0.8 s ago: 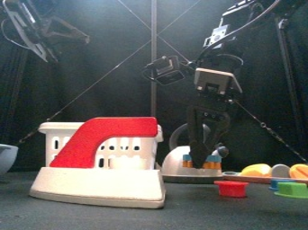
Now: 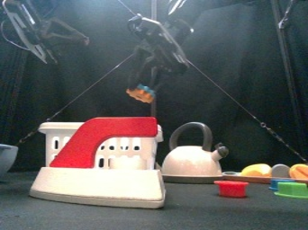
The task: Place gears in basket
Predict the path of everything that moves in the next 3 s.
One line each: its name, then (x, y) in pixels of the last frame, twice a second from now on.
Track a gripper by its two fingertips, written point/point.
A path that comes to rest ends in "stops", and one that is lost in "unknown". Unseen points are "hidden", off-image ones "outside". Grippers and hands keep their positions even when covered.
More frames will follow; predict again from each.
blue and orange toy gear: (141, 94) (114, 114) (108, 141) hidden (100, 162) hidden hidden
left gripper: (56, 63)/(88, 43) (47, 68)/(76, 50) (44, 66)/(70, 46) stops
right gripper: (131, 91)/(148, 95) (104, 113)/(120, 116) (100, 139)/(115, 143) (95, 151)/(111, 155) (93, 160)/(108, 164) (92, 165)/(107, 168) (90, 164)/(111, 168)

